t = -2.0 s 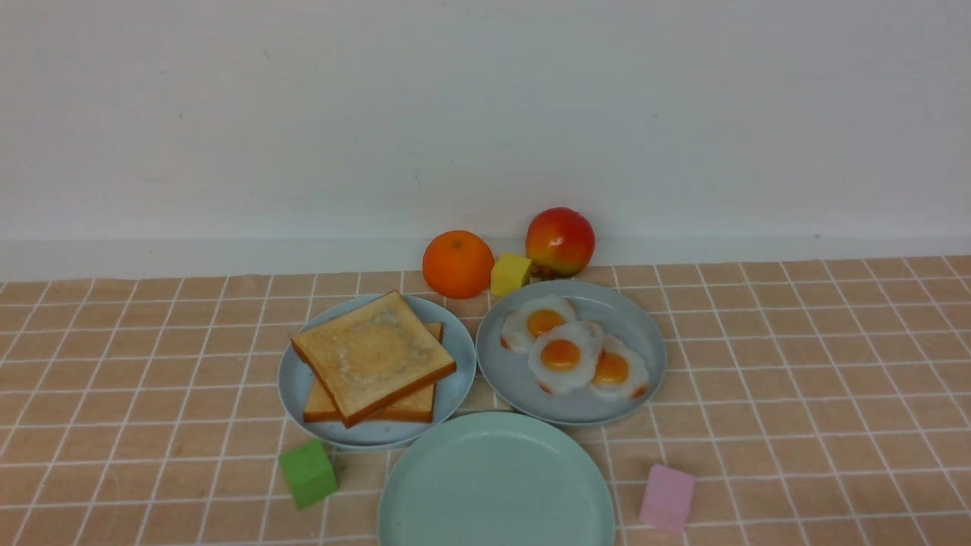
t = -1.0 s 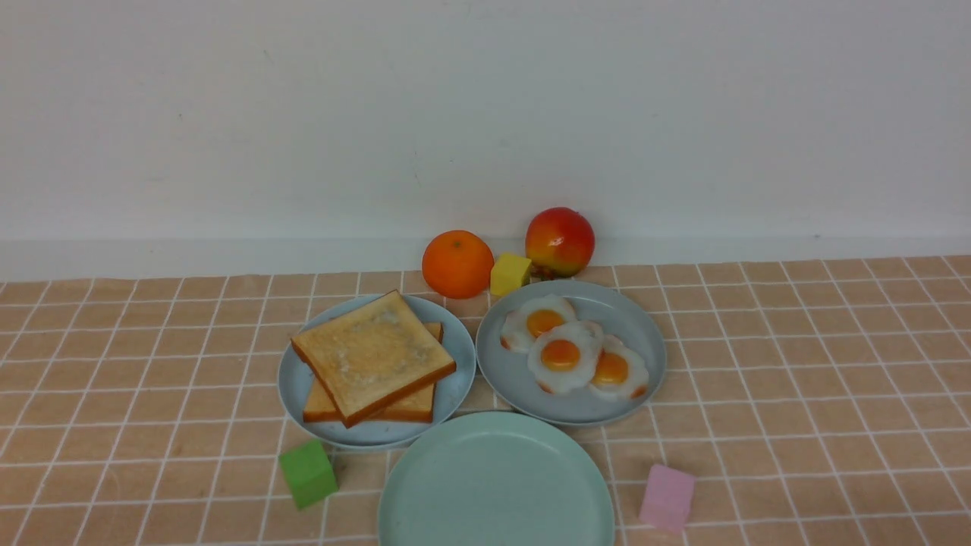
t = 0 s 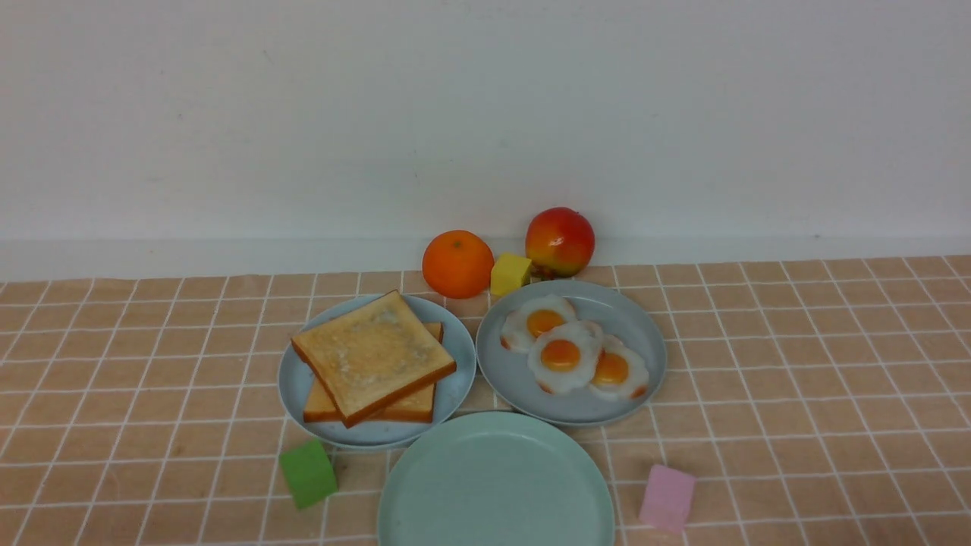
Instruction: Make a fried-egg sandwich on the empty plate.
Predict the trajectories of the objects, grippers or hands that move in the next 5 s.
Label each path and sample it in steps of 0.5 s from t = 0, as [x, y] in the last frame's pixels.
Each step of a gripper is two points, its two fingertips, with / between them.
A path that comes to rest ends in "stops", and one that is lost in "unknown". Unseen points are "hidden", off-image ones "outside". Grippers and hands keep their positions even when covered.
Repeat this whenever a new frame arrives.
toast slice: [373, 358] [373, 358] [373, 358] [373, 358] [373, 358] [373, 358] [390, 353] [505, 488] [495, 502] stops
robot's left gripper: outside outside outside [79, 395]/[106, 366] [268, 378]/[300, 355] [318, 396]/[348, 378] [335, 366]/[336, 365] [442, 499]/[444, 499] [411, 487]/[459, 479] [354, 348]/[393, 354] [408, 464]/[408, 464]
robot's right gripper: outside outside outside [838, 394]/[874, 399] [729, 430]/[760, 429] [735, 448]/[767, 446] [739, 458]/[771, 456] [726, 421]/[757, 419] [636, 316]/[687, 318] [588, 326]/[634, 337] [572, 330]/[609, 345]

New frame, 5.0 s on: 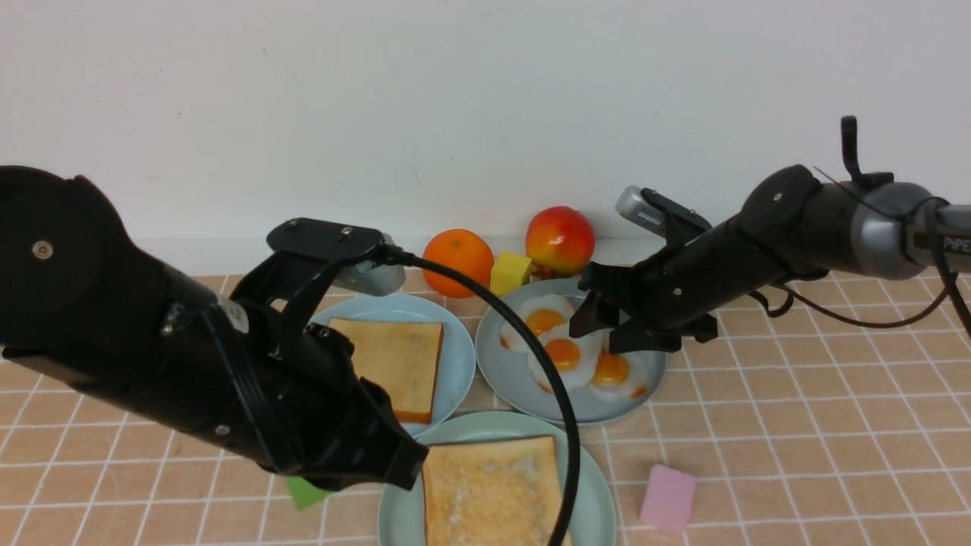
toast slice: [375, 372] [375, 372] [375, 372] [375, 372] [375, 372] [416, 392] [468, 417] [499, 439] [497, 457] [495, 475] [495, 484]
fried egg: [564, 356] [564, 352] [540, 395] [503, 486] [499, 510] [499, 511] [499, 511] [499, 511] hidden hidden hidden
robot's left gripper: [408, 464]/[408, 464] [413, 447]/[413, 447] [302, 370]/[304, 369] [268, 403]/[314, 383] [292, 345]/[346, 334] [328, 380]/[350, 376] [351, 310]/[354, 309] [436, 483]/[439, 481] [414, 511]/[447, 497] [365, 492]/[413, 482] outside
robot's right gripper: [572, 330]/[609, 345] [582, 334]/[593, 339] [563, 318]/[571, 320] [504, 463]/[514, 464] [554, 409]/[604, 392] [646, 389]/[687, 372] [676, 393]/[701, 380] [687, 409]/[713, 395] [751, 364]/[782, 351] [946, 518]/outside outside

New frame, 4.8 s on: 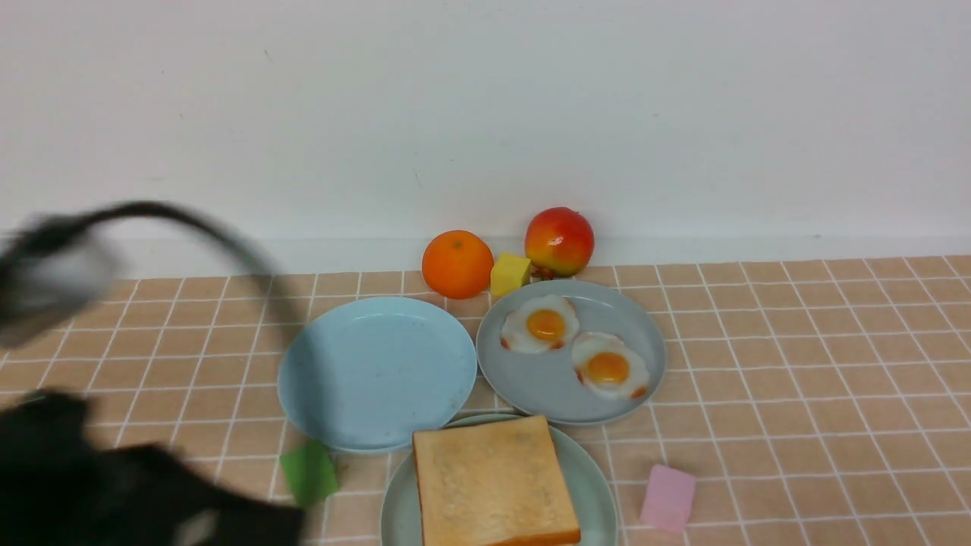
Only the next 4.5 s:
robot's left gripper: [289, 537]/[290, 537] outside outside outside outside outside stops

